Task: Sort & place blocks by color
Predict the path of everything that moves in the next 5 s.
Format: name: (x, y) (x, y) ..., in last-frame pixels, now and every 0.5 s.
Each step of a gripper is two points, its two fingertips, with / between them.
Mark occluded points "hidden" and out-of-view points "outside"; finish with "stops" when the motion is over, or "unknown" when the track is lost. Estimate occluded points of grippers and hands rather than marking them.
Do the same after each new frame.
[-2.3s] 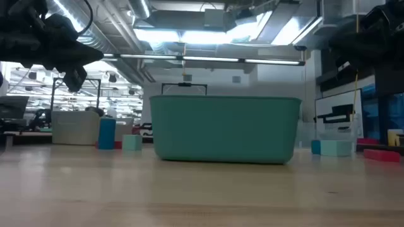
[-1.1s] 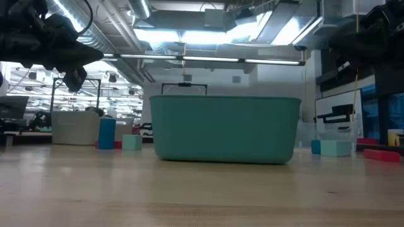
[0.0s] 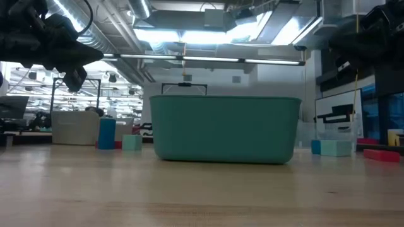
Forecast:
mint green angular block: (336, 148) (336, 148) (336, 148) (336, 148) (336, 148) (336, 148) (337, 148) (338, 148) (338, 148) (347, 149) (345, 138)
robot's right gripper: (332, 47)/(331, 48) (329, 23)/(328, 25) outside outside (321, 57)/(336, 68) (322, 104)/(346, 105) (317, 141)/(342, 147) (323, 131)/(347, 135) (329, 144)/(354, 149) (335, 157)/(361, 163) (339, 158)/(358, 162)

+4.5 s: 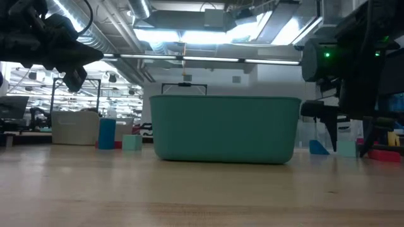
mint green angular block: (347, 149) (345, 138) (339, 118) (299, 72) (274, 31) (265, 6) (265, 7) (263, 2) hidden hidden (290, 73)
robot's left gripper: (102, 57)/(102, 57) (102, 57)/(102, 57) (102, 57)/(102, 57) (102, 57)/(102, 57) (102, 57)/(102, 57) (108, 56)/(108, 56) (117, 20)/(117, 20) outside outside stops
robot's right gripper: (335, 157)/(361, 163) (339, 158)/(358, 162) (328, 120)/(342, 122) (287, 74)/(291, 83) (258, 5)/(254, 21) outside/(255, 12) outside/(254, 13) outside outside (243, 15)/(246, 27) (284, 87)/(292, 89)

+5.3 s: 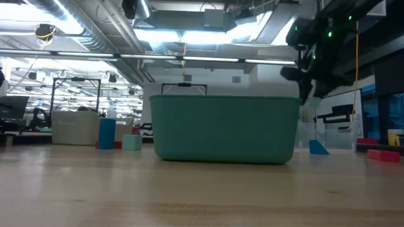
mint green angular block: (312, 101) (312, 127) (307, 137) (304, 138) (303, 141) stops
robot's right gripper: (301, 110)/(310, 111) (302, 138)/(312, 138) (300, 149)/(310, 149) (298, 148)/(308, 149) (296, 147)/(311, 148) (292, 132)/(313, 133) (266, 34)/(272, 54) outside outside outside outside

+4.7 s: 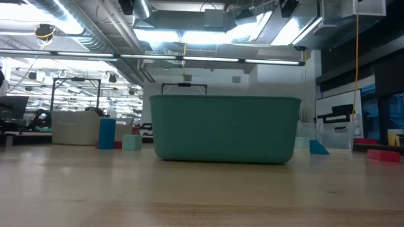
robot's left gripper: outside outside outside outside outside outside outside outside (114, 40)/(110, 32) (180, 16)/(181, 9) (218, 5)/outside

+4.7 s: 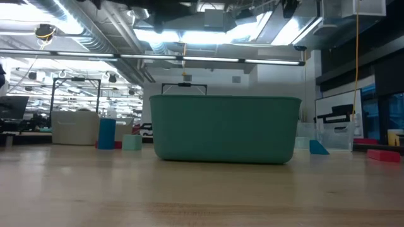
small mint green block: (193, 7) (201, 6) (210, 6) (217, 6) (217, 5) (217, 5) (223, 5) (257, 11) (290, 16) (304, 33) (305, 59)
robot's left gripper: (199, 8)/outside (220, 5)/outside (220, 6)/outside (220, 5)/outside (220, 5)/outside (220, 5)/outside (219, 11)/outside (201, 10)/outside (167, 4)/outside (148, 6)/outside (148, 8)/outside
robot's right gripper: outside outside outside outside outside/(215, 0) outside outside outside (288, 17)/(288, 25) (303, 8)/(302, 17) (292, 33)/(296, 39)

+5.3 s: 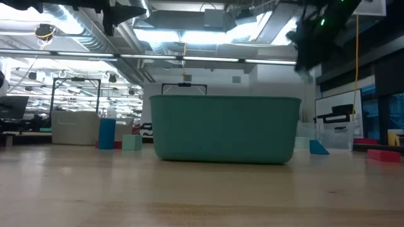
small mint green block: (306, 75) (321, 120) (324, 137) (325, 138) stops
robot's left gripper: (147, 9)/outside (147, 10)/outside (147, 10)/outside (147, 10)/outside (147, 8)/outside (147, 9)/outside (147, 6)/outside outside (152, 20)/(153, 1) (138, 78)/(128, 70) (140, 123)/(124, 122)
robot's right gripper: (297, 77)/(303, 78) (311, 123)/(319, 122) (312, 142)/(321, 141) (311, 144)/(321, 143) (309, 142)/(324, 141) (293, 91)/(306, 96) (278, 3)/(277, 26) outside stops

